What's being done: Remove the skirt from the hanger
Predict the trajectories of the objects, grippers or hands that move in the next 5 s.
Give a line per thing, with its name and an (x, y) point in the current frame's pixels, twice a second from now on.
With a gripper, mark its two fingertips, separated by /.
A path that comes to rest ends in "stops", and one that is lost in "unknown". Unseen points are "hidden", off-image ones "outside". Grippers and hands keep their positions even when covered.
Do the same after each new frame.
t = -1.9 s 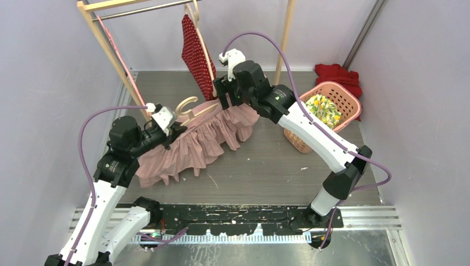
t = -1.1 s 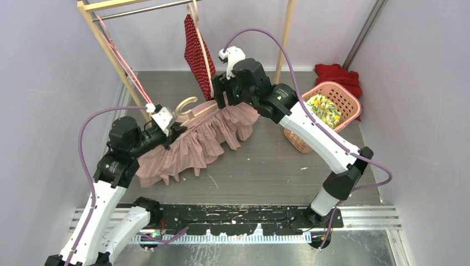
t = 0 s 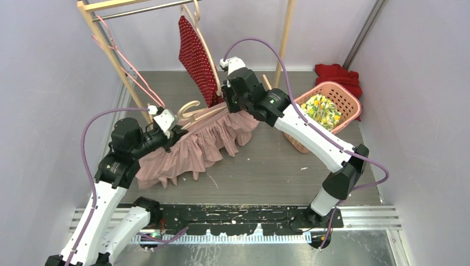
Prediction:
pink ruffled skirt: (197, 146) (207, 143) (201, 147) (193, 154) (236, 134) (284, 104) (316, 80) (344, 76) (353, 75) (329, 63) (319, 54)
red polka-dot skirt: (199, 62) (202, 69) (205, 67) (208, 65) (208, 72) (203, 71) (197, 72) (204, 72) stops
wooden hanger: (202, 119) (209, 114) (204, 87) (195, 56) (190, 95) (188, 115) (189, 120) stops
wooden hanger: (202, 48) (204, 50) (203, 44) (203, 38) (206, 49) (202, 47) (198, 47) (203, 47) stops
robot's left gripper: (185, 128)/(186, 129) (189, 125)/(189, 126) (181, 116)/(181, 117) (184, 75)/(185, 76) (174, 114)/(175, 115) (175, 129)/(176, 130) (177, 131)/(178, 132) (178, 130)/(179, 131) stops
robot's right gripper: (230, 101)/(230, 100) (264, 98)/(264, 98) (243, 107)/(243, 107) (223, 131)/(223, 131) (252, 101)/(252, 101) (334, 32)/(335, 32) outside outside outside outside outside

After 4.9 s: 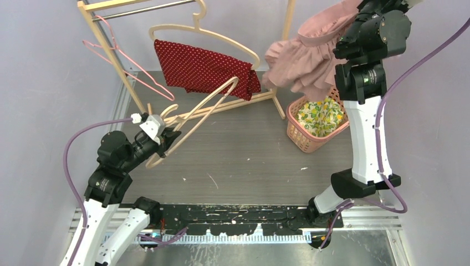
pink ruffled skirt: (317, 51) (329, 72) (330, 91) (321, 107) (315, 118) stops
wooden hanger: (191, 120) (191, 118) (192, 118) (191, 119) (189, 119) (188, 120) (173, 117) (153, 90) (145, 69) (144, 61) (141, 65)
robot's left gripper: (180, 129)/(181, 130) (181, 129)/(182, 130) (182, 127)/(183, 128) (182, 127)/(183, 128) (180, 128)/(181, 128) (179, 127)/(179, 128) (170, 128)/(171, 129) (140, 106)/(142, 106) (149, 76)/(150, 77) (143, 67)/(144, 67) (140, 73)/(141, 72)
robot's right gripper: outside (402, 0)/(403, 0) (367, 37)/(367, 37) (333, 81)/(333, 82) (313, 123)/(314, 123) (317, 102)/(332, 112) (284, 63)/(306, 62) (253, 56)/(273, 52) (250, 46)/(268, 44) stops

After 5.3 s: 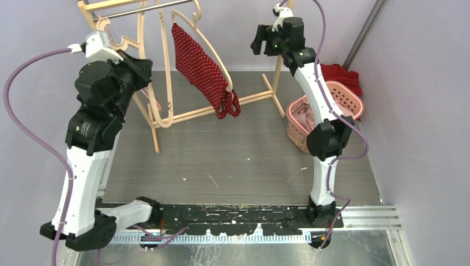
red polka-dot skirt: (205, 71) (206, 70) (214, 66) (213, 66) (214, 66) (218, 66) (220, 64) (223, 63) (220, 64) stops
wooden hanger: (148, 57) (154, 47) (161, 42) (166, 40) (169, 36) (173, 34) (179, 33) (181, 29) (184, 29) (181, 30) (173, 35)
wooden hanger: (202, 47) (203, 46) (212, 44) (213, 43) (213, 43) (216, 42) stops
wooden clothes rack: (198, 62) (200, 62) (206, 59) (209, 59) (209, 59) (211, 58) (215, 57) stops
robot's left gripper: (148, 62)/(149, 61) (153, 52)/(154, 52) (161, 46)/(163, 45) (164, 45)/(165, 45) (169, 38)/(170, 37) (169, 36)/(170, 35) (178, 39)/(179, 38) (179, 34)/(180, 34) (184, 32)/(185, 32) (181, 36)/(182, 36) (173, 42)/(177, 41)
robot's right gripper: (250, 46)/(268, 45) (252, 46)/(269, 46) (259, 42)/(274, 43) (260, 42)/(276, 43) (260, 42)/(276, 43) (263, 42)/(279, 43) (267, 42)/(282, 44) stops

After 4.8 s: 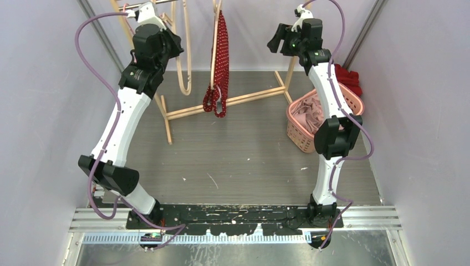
red polka-dot skirt: (218, 65) (221, 65) (217, 66) (220, 65) (218, 68) (218, 68) (222, 61) (237, 55) (239, 52) (237, 54) (228, 55)
wooden hanger: (178, 32) (167, 38) (164, 53) (165, 50) (165, 51) (165, 49) (165, 47) (166, 46) (166, 46) (164, 47) (162, 49)
wooden hanger: (216, 38) (217, 39) (214, 39) (215, 39) (214, 40) (214, 40) (216, 36) (231, 32) (233, 30) (229, 29) (219, 31)
robot's left gripper: (178, 39)/(179, 39) (168, 48)/(175, 46) (149, 45)/(161, 43) (152, 37)/(168, 37) (180, 20)/(206, 26) (204, 39)/(228, 45) (208, 38)/(232, 44) (213, 38)/(223, 41) (213, 33)/(222, 35) (205, 32)/(215, 33) (201, 33)/(211, 34)

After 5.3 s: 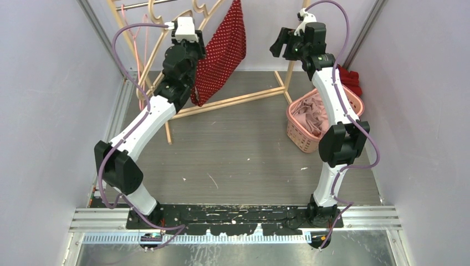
red polka-dot skirt: (222, 55) (215, 56) (212, 57) (208, 58) (211, 54) (216, 50) (213, 41) (212, 33) (213, 34) stops
wooden hanger: (211, 33) (206, 34) (203, 34) (199, 35) (200, 32) (201, 27) (198, 22) (195, 20) (195, 20) stops
pink wire hanger: (141, 59) (139, 58) (138, 57) (136, 57) (136, 57) (135, 57) (136, 58) (137, 60) (140, 62) (143, 65) (145, 70)
robot's left gripper: (189, 34)/(200, 34) (186, 32)/(198, 32) (186, 16)/(202, 20) (186, 37)/(200, 42) (196, 39)/(205, 42) (202, 37)/(203, 38) (193, 32)/(194, 32) (193, 28)/(194, 28) (196, 28)/(197, 29) (199, 33)/(200, 33) (198, 32)/(199, 32)

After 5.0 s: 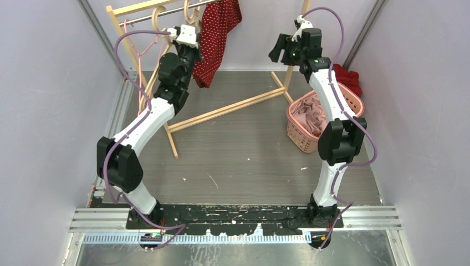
pink ruffled skirt: (317, 116) (317, 116) (317, 116) (321, 115) (325, 114) (325, 114) (325, 114) (325, 114) (325, 119) stops
red polka-dot skirt: (215, 37) (219, 33) (216, 35) (212, 53) (209, 71) (208, 77) (212, 80) (230, 83) (286, 87) (325, 80) (338, 67)
wooden hanger: (159, 59) (159, 60) (160, 61) (160, 61) (161, 61) (165, 60) stops
wooden hanger: (196, 24) (199, 22) (197, 25) (196, 36) (198, 47) (200, 53) (203, 55) (208, 58) (206, 56) stops
robot's left gripper: (198, 32)/(199, 32) (196, 28)/(197, 28) (193, 27)/(194, 27) (192, 46)/(194, 47) (193, 61)/(194, 62) (194, 67)/(195, 67) (194, 69)/(195, 69) stops
robot's right gripper: (270, 55)/(285, 57) (270, 56)/(285, 58) (269, 59)/(284, 61) (260, 67)/(275, 68) (217, 80)/(232, 74) (208, 75)/(222, 73) (212, 75)/(212, 75) (259, 64)/(260, 64) (350, 34)/(351, 35) (380, 30)/(381, 30) (421, 6)/(422, 6)

